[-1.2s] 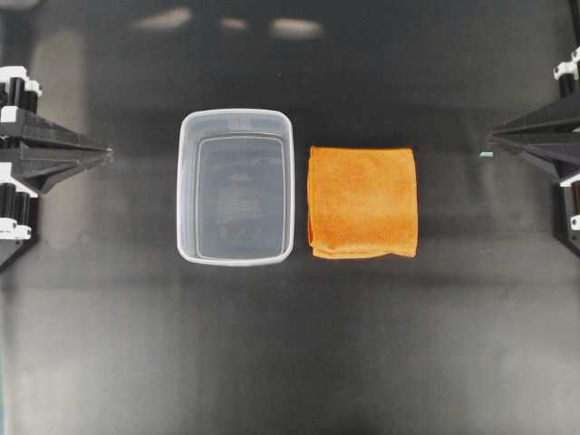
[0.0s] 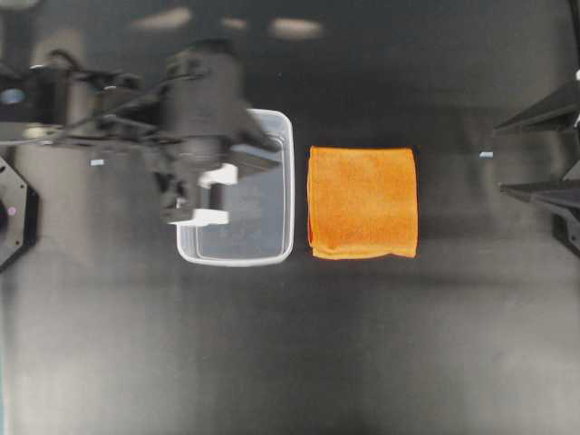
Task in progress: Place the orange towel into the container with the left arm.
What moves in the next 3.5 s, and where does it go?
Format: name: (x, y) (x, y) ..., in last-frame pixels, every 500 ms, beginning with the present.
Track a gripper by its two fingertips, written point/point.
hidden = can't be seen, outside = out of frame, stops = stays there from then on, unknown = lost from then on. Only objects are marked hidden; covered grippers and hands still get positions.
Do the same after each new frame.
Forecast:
orange towel: (363, 202) (363, 202) (363, 202) (363, 203) (360, 210) (367, 192) (295, 190) (238, 188)
robot's left gripper: (275, 143)/(274, 164) (367, 128)/(365, 197) (375, 161)/(367, 219) (362, 174)/(354, 228) (356, 212)/(354, 221) (358, 171)/(356, 181) (248, 165)/(246, 175) (229, 171)/(227, 181)
robot's right gripper: (508, 196)/(499, 125) (519, 191)/(509, 119) (522, 187)/(513, 116) (542, 181)/(531, 106) stops

